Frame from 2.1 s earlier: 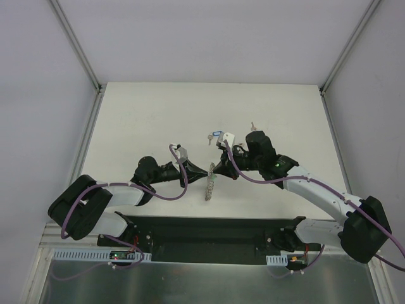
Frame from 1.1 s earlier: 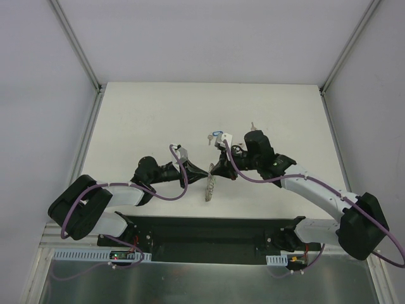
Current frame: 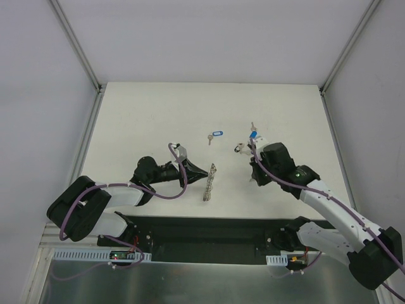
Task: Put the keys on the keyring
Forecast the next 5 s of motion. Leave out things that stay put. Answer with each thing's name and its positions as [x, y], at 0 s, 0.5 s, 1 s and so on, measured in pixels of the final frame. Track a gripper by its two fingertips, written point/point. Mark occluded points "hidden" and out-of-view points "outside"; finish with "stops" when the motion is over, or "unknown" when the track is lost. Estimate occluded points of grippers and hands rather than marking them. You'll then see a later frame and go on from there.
large ring with small keyrings: [209, 182] [206, 182] [204, 182] [203, 183] [201, 184] [201, 185] [201, 188] [200, 190] [207, 190] [211, 192] [211, 192]
key with green tag: [252, 179] [251, 184] [244, 179] [241, 179] hidden hidden hidden hidden [240, 179] hidden hidden
robot's left gripper: [208, 173]/[208, 174] [205, 171]/[205, 172] [203, 171]/[203, 171] [200, 172]/[200, 172] [198, 175]/[199, 175] [198, 175]/[198, 176] [199, 178]/[199, 179] [199, 180]/[199, 180] [197, 170]/[199, 181] [204, 172]/[204, 180] [211, 178]/[210, 183]
robot's right gripper: [253, 175]/[253, 175] [248, 178]/[248, 178] [234, 174]/[235, 173] [227, 161]/[236, 155] [211, 179]/[215, 172] [202, 180]/[205, 174] [201, 179]/[203, 175] [201, 180]/[201, 180] [208, 177]/[208, 177] [213, 183]/[213, 183] [212, 184]/[212, 184]

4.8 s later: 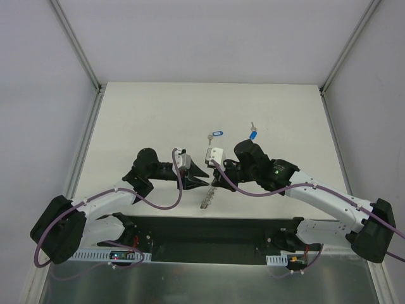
large ring with small keyrings: [211, 191] [211, 192] [211, 194] [211, 193] [210, 191] [207, 185] [208, 184] [207, 183] stops
robot's left gripper: [209, 176]/[209, 183] [211, 181]/[211, 185] [213, 184]/[212, 184] [211, 183]/[211, 184] [207, 179]/[207, 179] [202, 172]/[202, 172] [200, 171]/[200, 171] stops
robot's right gripper: [212, 184]/[212, 184] [212, 184]/[212, 184] [211, 184]/[211, 184] [216, 178]/[227, 158] [234, 169]/[252, 158] [242, 170]/[252, 168] [235, 169]/[241, 169] [236, 173]/[240, 174] [236, 175]/[237, 175] [237, 172]/[237, 172] [238, 171]/[238, 171]

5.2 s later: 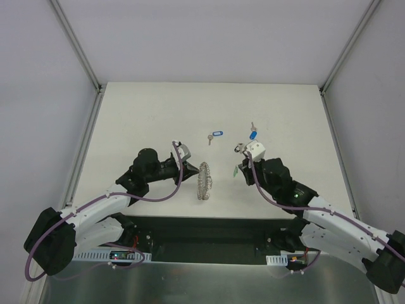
key with green tag: [236, 170] [229, 170] [221, 171] [215, 171] [210, 173] [207, 174] [206, 175] stops
robot's left gripper: [200, 169]/[200, 170] [203, 163]/[203, 163] [201, 165]/[201, 166] [202, 172]/[202, 172] [203, 173]/[203, 173] [203, 173]/[203, 174] [203, 177]/[203, 177] stops
robot's right gripper: [239, 165]/[239, 165] [231, 151]/[231, 151] [221, 160]/[221, 160] [216, 166]/[216, 166] [211, 170]/[211, 170] [208, 171]/[208, 171] [207, 171]/[207, 171] [207, 174]/[207, 174] stops

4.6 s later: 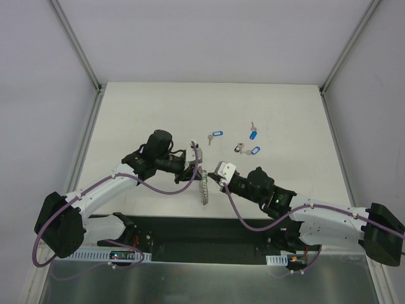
large ring with small keyrings: [203, 186] [203, 186] [203, 186] [203, 186] [203, 185] [203, 185] [200, 182] [198, 180] [197, 177] stops
key with green tag: [207, 178] [207, 178] [206, 179] [206, 181] [207, 183] [208, 185] hidden hidden hidden [222, 167] [222, 170]
robot's left gripper: [203, 177]/[203, 177] [203, 177]/[203, 177] [203, 177]/[203, 177] [203, 177]/[203, 178] [203, 176]/[203, 176] [202, 175]/[202, 176] [201, 172]/[201, 173] [199, 168]/[199, 169] stops
robot's right gripper: [208, 174]/[208, 174] [207, 175]/[207, 175] [206, 175]/[206, 175] [204, 176]/[204, 176] [204, 180]/[204, 180] [205, 176]/[205, 176] [222, 170]/[222, 170] [254, 176]/[254, 176] [236, 175]/[236, 175] [229, 174]/[229, 174] [230, 175]/[230, 175]

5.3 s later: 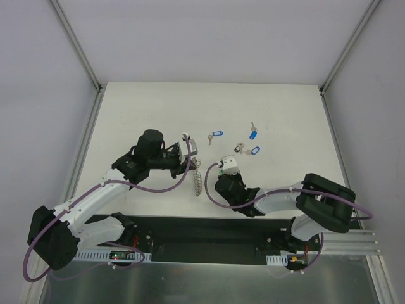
key with green tag: [221, 172] hidden hidden [226, 174] [226, 174] [226, 174] [226, 174] [226, 174] [225, 174] [227, 177] [228, 179]
robot's right gripper: [231, 174]/[231, 174] [230, 174]/[230, 174] [227, 178]/[237, 175] [235, 172]/[248, 169] [235, 174]/[242, 173] [230, 175]/[234, 175] [230, 173]/[232, 173] [231, 174]/[232, 174] [231, 175]/[231, 175] [231, 176]/[231, 176] [234, 178]/[234, 178]

